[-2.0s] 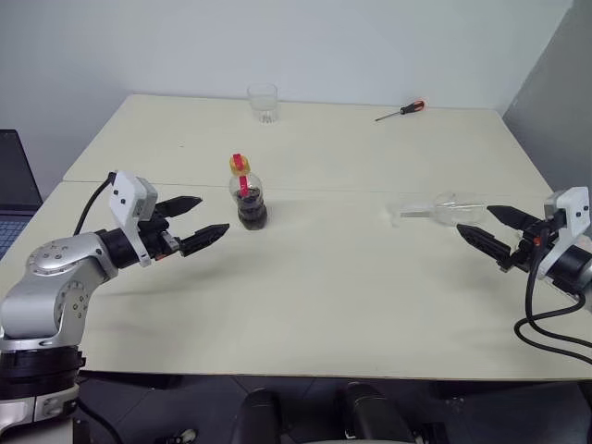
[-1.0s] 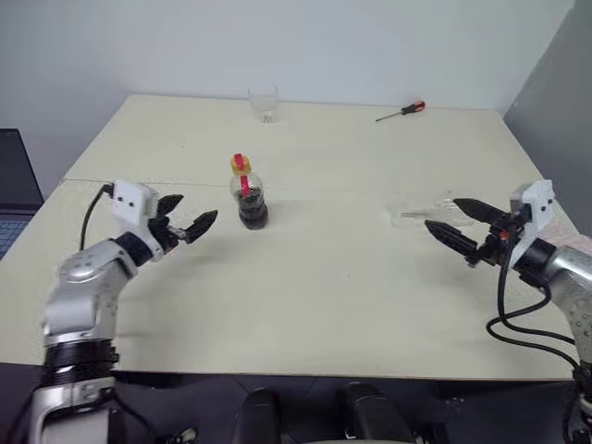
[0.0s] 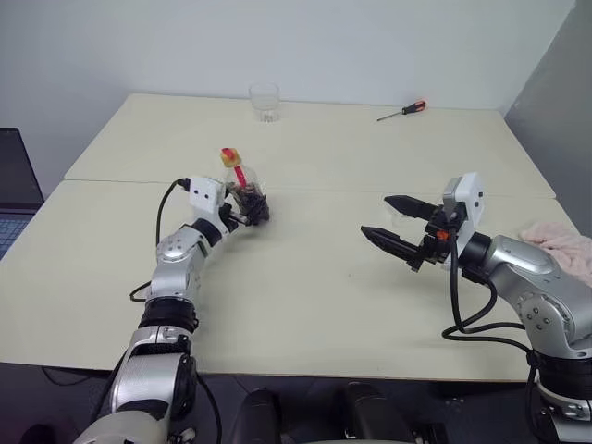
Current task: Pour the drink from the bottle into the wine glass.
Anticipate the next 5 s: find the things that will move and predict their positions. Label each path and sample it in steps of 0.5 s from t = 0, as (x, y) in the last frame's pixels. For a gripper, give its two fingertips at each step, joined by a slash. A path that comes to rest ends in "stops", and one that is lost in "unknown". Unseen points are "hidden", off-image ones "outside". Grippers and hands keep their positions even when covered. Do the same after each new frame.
plastic bottle of dark drink: (246, 189) (253, 190) (280, 197) (308, 204) (315, 229) (322, 230) (322, 228) (322, 227) (320, 225) (319, 229) (318, 234)
yellow bottle cap with red tape: (230, 157) (242, 159) (272, 166) (302, 172) (314, 196) (329, 200) (329, 199) (328, 198) (327, 196) (325, 201) (324, 207)
left gripper: (232, 185)/(266, 195) (242, 179)/(277, 190) (271, 187)/(303, 197) (299, 195)/(329, 205) (311, 220)/(337, 231) (318, 223)/(342, 234) (318, 221)/(342, 232) (317, 219)/(341, 229) (315, 217)/(339, 228) (315, 221)/(338, 232) (315, 226)/(337, 237)
right gripper: (360, 227)/(384, 198) (361, 225)/(385, 197) (344, 203)/(374, 176) (327, 180)/(363, 154) (312, 202)/(344, 179) (305, 203)/(339, 182) (305, 203)/(339, 183) (311, 200)/(327, 189) (313, 197)/(327, 187) (313, 205)/(322, 191) (314, 216)/(315, 196)

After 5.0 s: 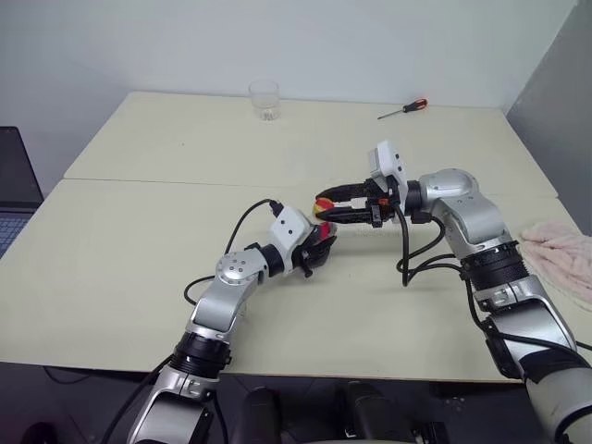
plastic bottle of dark drink: (318, 234) (327, 228) (327, 227) (329, 227) (329, 227) (329, 227) (330, 227) (331, 228) (323, 228) (329, 227) (330, 227)
yellow bottle cap with red tape: (324, 207) (331, 200) (330, 199) (332, 199) (332, 199) (332, 199) (334, 198) (334, 202) (326, 202) (331, 200) (331, 200)
left gripper: (315, 226)/(337, 237) (322, 220)/(345, 231) (323, 219)/(346, 230) (326, 219)/(349, 229) (326, 219)/(349, 229) (326, 219)/(349, 229) (326, 219)/(349, 229) (327, 221)/(350, 231) (320, 220)/(342, 231) (326, 219)/(349, 229) (326, 219)/(349, 230)
right gripper: (314, 216)/(315, 196) (322, 222)/(328, 181) (336, 202)/(354, 165) (332, 190)/(358, 156) (324, 195)/(355, 166) (317, 198)/(354, 172) (319, 199)/(342, 185) (321, 208)/(330, 191) (317, 212)/(317, 192) (329, 203)/(338, 160) (354, 150)/(384, 118)

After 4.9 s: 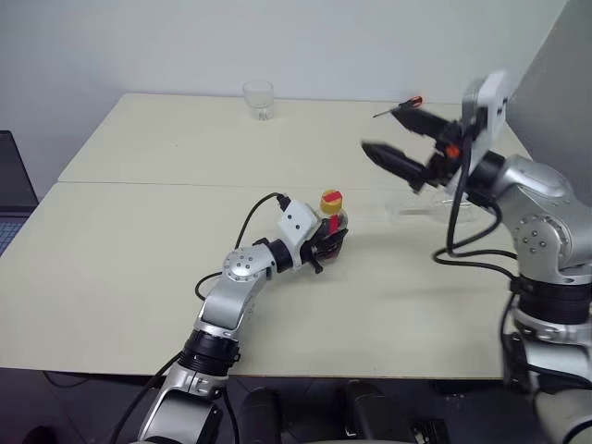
right gripper: (361, 143)/(389, 110) (326, 175)/(364, 150) (299, 180)/(340, 155) (303, 192)/(341, 171) (310, 195)/(348, 175) (323, 203)/(360, 181) (325, 207)/(359, 180) (311, 201)/(345, 175) (303, 188)/(339, 165) (306, 187)/(343, 165) (313, 192)/(349, 170)

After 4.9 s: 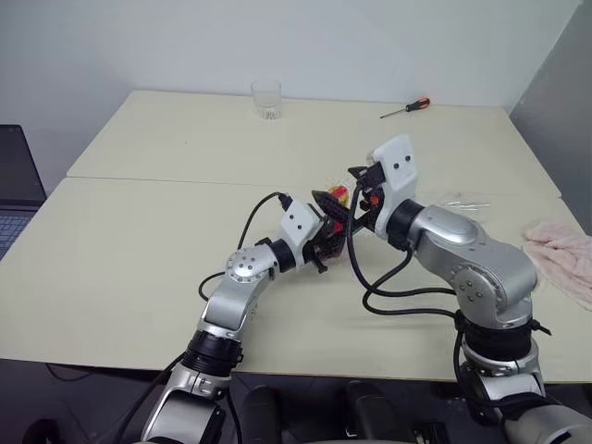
plastic bottle of dark drink: (333, 225) (333, 225) (333, 226) (311, 207) (258, 180) (216, 176) (205, 181) (202, 182) (197, 183) (206, 184) (206, 184)
yellow bottle cap with red tape: (339, 195) (339, 195) hidden (363, 119) (403, 129) (446, 154) (438, 184) hidden hidden hidden hidden
left gripper: (329, 217)/(352, 228) (329, 217)/(352, 228) (329, 218)/(352, 229) (305, 199)/(329, 208) (248, 173)/(272, 176) (205, 169)/(229, 170) (186, 174)/(225, 174) (172, 176)/(221, 175) (154, 172)/(204, 170) (152, 161)/(203, 162) (172, 144)/(216, 154)
right gripper: (311, 191)/(348, 168) (320, 198)/(355, 176) (327, 199)/(347, 185) (352, 184)/(361, 178) (380, 176)/(396, 169) (391, 183)/(423, 170) (395, 186)/(433, 171) (395, 187)/(432, 172) (391, 188)/(428, 174) (388, 184)/(424, 170) (388, 184)/(423, 170)

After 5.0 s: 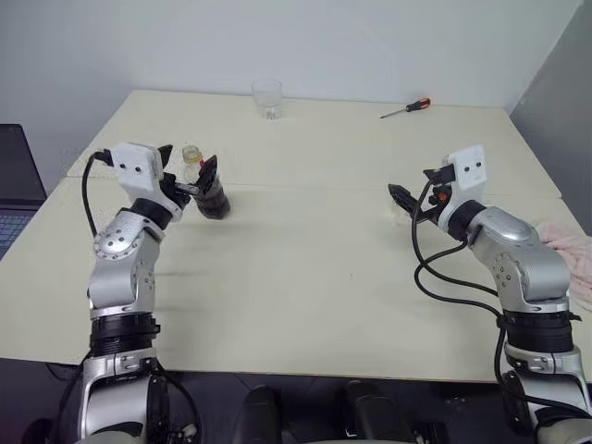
clear wine glass: (443, 210) (443, 210) (443, 210) (443, 210) (441, 204) (441, 198) (446, 197) (429, 179) (404, 175) (394, 183) (388, 193)
left gripper: (172, 144)/(216, 154) (229, 86)/(272, 121) (266, 139)/(299, 172) (302, 192)/(327, 222) (316, 214)/(337, 242) (313, 212)/(334, 240) (309, 208)/(331, 236) (305, 204)/(329, 232) (303, 205)/(327, 233) (302, 206)/(325, 234) (301, 208)/(324, 236)
right gripper: (388, 184)/(423, 170) (401, 178)/(434, 176) (414, 181)/(445, 187) (427, 185)/(455, 199) (430, 181)/(458, 199) (427, 184)/(453, 187) (431, 187)/(453, 181) (413, 184)/(432, 179) (390, 183)/(403, 183) (380, 192)/(392, 193) (373, 203)/(385, 204)

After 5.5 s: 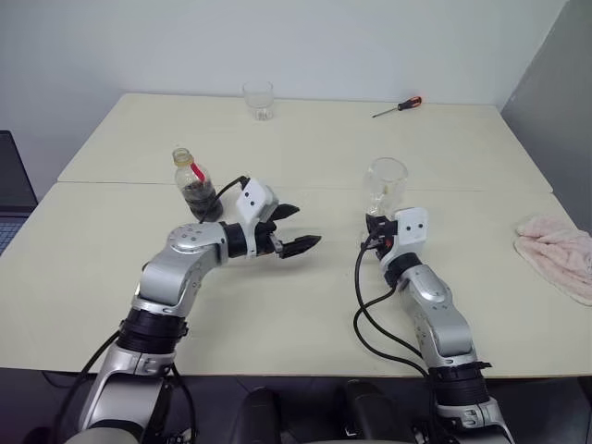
clear wine glass: (381, 203) (370, 206) (357, 210) (344, 214) stops
left gripper: (301, 209)/(322, 238) (284, 213)/(305, 242) (277, 219)/(297, 248) (269, 224)/(289, 254) (247, 233)/(270, 258) (218, 245)/(247, 264) (194, 224)/(228, 240) (176, 195)/(214, 207) (178, 187)/(216, 197) (184, 184)/(223, 192) (190, 180)/(229, 187)
right gripper: (366, 214)/(378, 216) (353, 218)/(370, 214) (338, 223)/(360, 211) (324, 228)/(351, 209) (357, 238)/(388, 214) (404, 248)/(431, 224) (421, 213)/(446, 177) (421, 188)/(442, 142) (411, 192)/(432, 145) (404, 195)/(424, 148) (397, 198)/(417, 150)

